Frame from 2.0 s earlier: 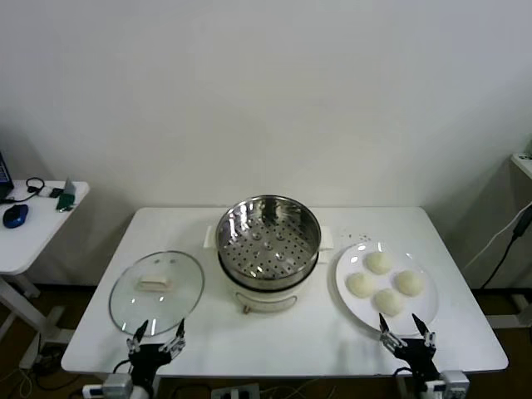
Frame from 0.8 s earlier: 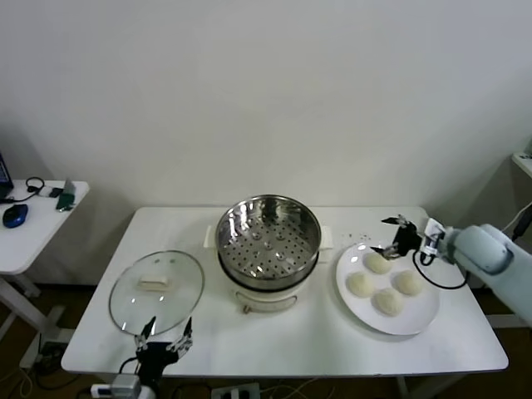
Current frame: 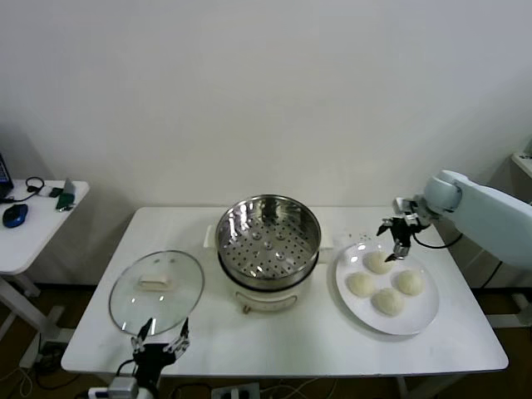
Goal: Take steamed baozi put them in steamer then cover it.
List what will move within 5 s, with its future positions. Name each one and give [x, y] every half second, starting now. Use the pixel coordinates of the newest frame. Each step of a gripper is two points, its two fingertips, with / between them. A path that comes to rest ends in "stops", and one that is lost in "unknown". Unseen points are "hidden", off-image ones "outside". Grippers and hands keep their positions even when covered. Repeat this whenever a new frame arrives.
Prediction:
white baozi: [378, 263] [377, 263] [376, 262] [361, 231] [340, 207] [288, 208] [270, 219] stops
robot's right gripper: [382, 238]/[390, 265] [380, 247]/[388, 272] [379, 252]/[387, 275] [375, 246]/[383, 266] [328, 187]/[344, 206] [280, 203]/[304, 214] [262, 215]/[284, 224] [259, 217]/[286, 227] [300, 190]/[324, 210] [369, 236]/[381, 265] [373, 266]/[381, 294]

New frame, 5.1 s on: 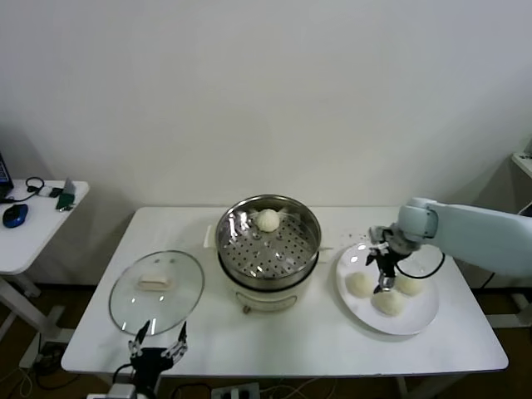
white baozi: [361, 284] [360, 278] [352, 246] [304, 202] [279, 216] [254, 230] [239, 239] stops
robot's right gripper: [371, 267]/[378, 295] [363, 277]/[368, 296] [364, 232]/[370, 251] [294, 195]/[301, 216] [248, 216]/[255, 236] [241, 227]/[248, 249] [260, 213]/[271, 239] [354, 218]/[367, 247] [389, 268]/[400, 298] [395, 289]/[406, 319] [390, 287]/[400, 317]

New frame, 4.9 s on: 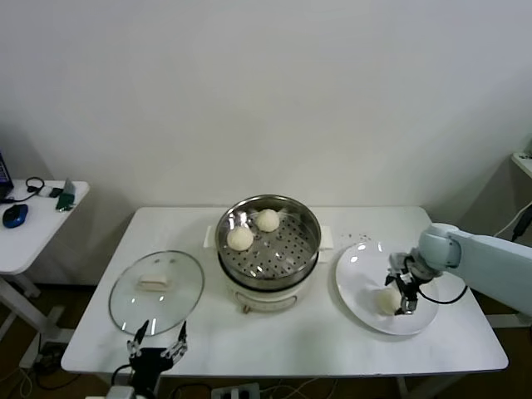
white baozi: [390, 301] [385, 294] [371, 232] [294, 217] [274, 261] [268, 263] stops
white baozi: [409, 283] [409, 283] [409, 283] [409, 283] [409, 283] [409, 283] [409, 283] [409, 283] [409, 283] [402, 265] [394, 247]
robot's right gripper: [390, 287]/[400, 317] [385, 285]/[395, 310] [365, 224]/[381, 247] [285, 212]/[313, 226] [264, 257]/[292, 262] [255, 263]/[286, 269] [296, 214]/[326, 230] [398, 221]/[417, 249] [419, 261]/[433, 290] [413, 271]/[423, 299] [409, 271]/[417, 295]

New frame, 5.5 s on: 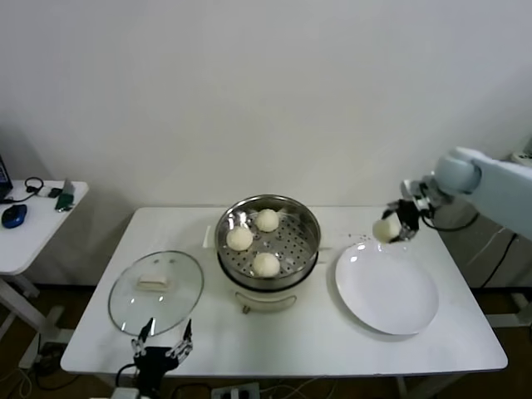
white baozi: [387, 229] [335, 225] [293, 224] [292, 236] [292, 241] stops
robot's left gripper: [155, 316]/[191, 317] [153, 313]/[191, 314] [150, 314]/[187, 314] [148, 314]/[186, 314] [153, 311]/[190, 312] [150, 302]/[187, 303] [144, 285]/[182, 286] [130, 276]/[169, 281] [123, 273]/[152, 287] [141, 273]/[153, 291] [140, 260]/[149, 279]
robot's right gripper: [387, 225]/[394, 248] [314, 187]/[322, 212] [295, 218]/[304, 241] [293, 228]/[303, 252] [288, 210]/[296, 237] [293, 136]/[281, 164] [376, 145]/[350, 162] [413, 205]/[383, 215] [415, 276]/[384, 281] [415, 301]/[382, 304] [416, 313]/[383, 315]

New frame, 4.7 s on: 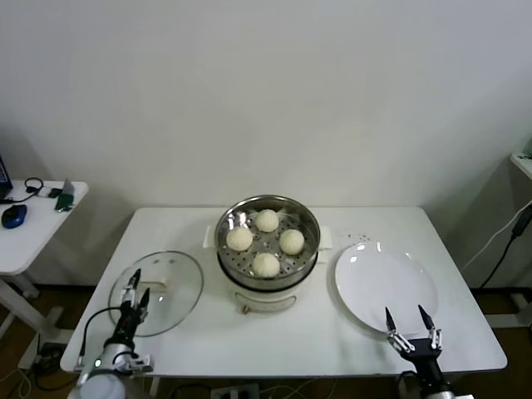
glass lid with cream handle: [156, 293] [156, 293] [156, 293] [150, 290] [138, 247] [175, 236] [225, 233] [265, 231] [267, 236] stops
robot's left gripper: [141, 269]/[151, 287] [141, 257]/[149, 276] [148, 263]/[152, 272] [144, 265]/[145, 267] [121, 224]/[122, 226] [155, 193]/[157, 195] [227, 191]/[228, 194] [258, 197]/[259, 200] [259, 205]/[259, 207] [258, 208]/[259, 210] [261, 205]/[263, 219]
robot's right gripper: [415, 307]/[382, 310] [416, 314]/[383, 316] [416, 315]/[382, 317] [416, 314]/[382, 315] [420, 308]/[385, 310] [415, 303]/[380, 305] [419, 306]/[384, 307] [422, 309]/[387, 309] stops

